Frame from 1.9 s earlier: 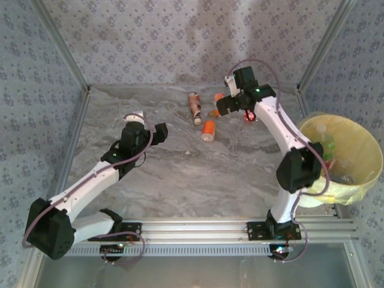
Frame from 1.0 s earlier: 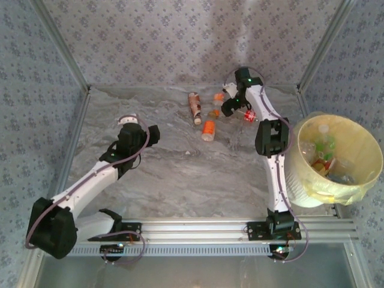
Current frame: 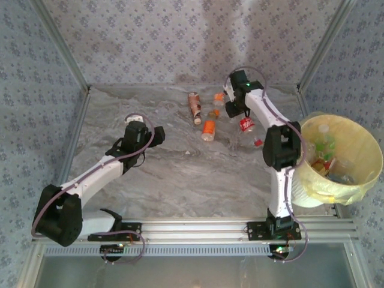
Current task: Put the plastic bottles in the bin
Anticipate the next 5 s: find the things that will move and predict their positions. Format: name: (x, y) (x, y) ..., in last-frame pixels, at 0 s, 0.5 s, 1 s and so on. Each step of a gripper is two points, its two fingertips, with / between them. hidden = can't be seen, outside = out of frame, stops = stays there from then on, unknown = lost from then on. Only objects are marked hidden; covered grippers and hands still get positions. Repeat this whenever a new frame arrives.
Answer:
clear cola bottle with red label: (245, 120) (253, 114) (283, 100) (329, 107) (340, 156) hidden hidden (330, 160) stops
robot's left gripper: (139, 134)/(159, 130) (142, 132)/(162, 127) (143, 131)/(161, 126) (144, 131)/(162, 125) (148, 133)/(166, 127) (149, 131)/(166, 126) (154, 130)/(172, 125) (152, 133)/(170, 127) (148, 136)/(166, 130) (143, 139)/(162, 133) (143, 140)/(162, 134)
robot's right gripper: (232, 113)/(240, 109) (241, 95)/(252, 92) (279, 82)/(293, 81) (332, 89)/(349, 94) (336, 135)/(356, 143) (317, 125)/(346, 135) (280, 114)/(307, 117) (214, 118)/(236, 113) (201, 119)/(220, 121) (204, 127)/(218, 130) (206, 128)/(217, 131)

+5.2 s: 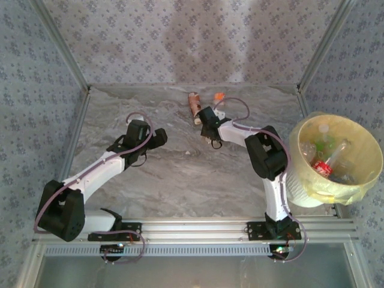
orange-label bottle with gold cap: (210, 128) (238, 114) (265, 101) (324, 102) (336, 121) (326, 148) (322, 162) hidden hidden (323, 164) (323, 164)
robot's left gripper: (143, 141)/(162, 134) (145, 141)/(163, 134) (150, 138)/(167, 131) (151, 136)/(167, 127) (154, 132)/(170, 123) (157, 129)/(173, 120) (158, 128)/(174, 120) (166, 124)/(183, 116) (184, 118)/(201, 114) (188, 117)/(203, 115) (189, 119)/(199, 118)
robot's right gripper: (208, 130)/(219, 133) (213, 119)/(225, 120) (236, 101)/(251, 102) (317, 101)/(333, 109) (324, 127)/(340, 134) (319, 136)/(344, 144) (312, 129)/(339, 142) (296, 108)/(317, 119) (258, 104)/(278, 104) (246, 106)/(268, 105) (247, 106)/(270, 106)

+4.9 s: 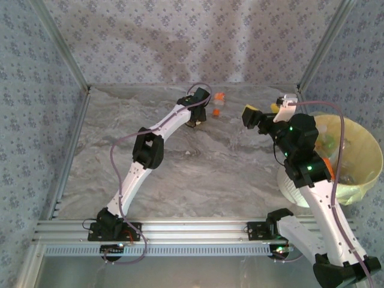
brown coffee bottle: (195, 108) (191, 114) (188, 119) (190, 115) (202, 117) (205, 119) (243, 119) (281, 119) (304, 119) hidden (356, 170)
robot's left gripper: (189, 118)/(200, 117) (190, 120)/(197, 119) (179, 130)/(186, 130) (186, 129)/(191, 130) (197, 130)/(200, 133) (202, 132)/(205, 136) (194, 126)/(205, 134) (177, 123)/(193, 128) (175, 125)/(192, 128) (177, 122)/(194, 123) (178, 124)/(194, 123)
robot's right gripper: (247, 106)/(271, 106) (236, 109)/(259, 107) (224, 112)/(247, 112) (205, 109)/(224, 110) (194, 102)/(209, 105) (197, 104)/(205, 106) (210, 103)/(219, 104) (263, 96)/(278, 97) (323, 108)/(342, 113) (361, 138)/(380, 145) (358, 139)/outside

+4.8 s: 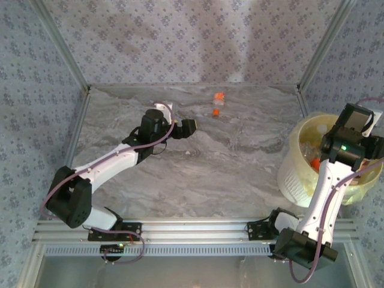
brown coffee bottle: (356, 170) hidden hidden (344, 178) stops
clear bottle with orange cap: (218, 102) (218, 102) (218, 102) (218, 102) (218, 102) (218, 102) (218, 102) (218, 102) (219, 104) (223, 102) (238, 94)
robot's left gripper: (177, 123)/(194, 122) (178, 124)/(194, 123) (170, 125)/(187, 122) (155, 125)/(172, 121) (139, 129)/(157, 123) (128, 138)/(146, 131) (126, 144)/(144, 136) (128, 143)/(146, 134) (128, 144)/(146, 135) (130, 143)/(148, 135) (138, 139)/(154, 130)
robot's right gripper: (363, 141)/(383, 147) (355, 134)/outside (303, 105)/(336, 109) (238, 91)/(265, 86) (207, 96)/(228, 95) (211, 93)/(229, 97) (212, 100)/(228, 104) (212, 103)/(224, 106) (215, 110)/(225, 112) (217, 113)/(227, 114) (228, 97)/(240, 98)

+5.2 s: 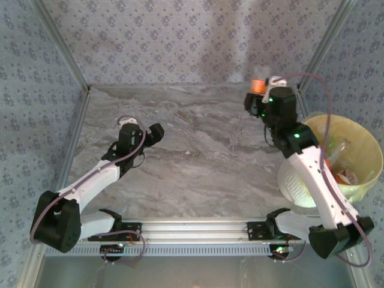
clear bottle with orange cap: (258, 90) (320, 118) hidden hidden hidden (343, 156) (343, 156) (344, 156) (346, 156) stops
robot's left gripper: (143, 136)/(159, 127) (150, 127)/(167, 119) (154, 125)/(170, 117) (154, 125)/(171, 117) (153, 125)/(170, 118) (124, 120)/(142, 110) (83, 142)/(103, 129) (96, 146)/(116, 139) (106, 143)/(126, 139) stops
robot's right gripper: (251, 95)/(263, 97) (312, 122)/(326, 128) (337, 142)/(351, 151) (334, 143)/(360, 157) (318, 127)/(346, 142) (260, 105)/(285, 104) (228, 129)/(249, 123) (249, 138)/(269, 137) (251, 138)/(271, 138) (251, 143)/(271, 142) (254, 136)/(274, 136)

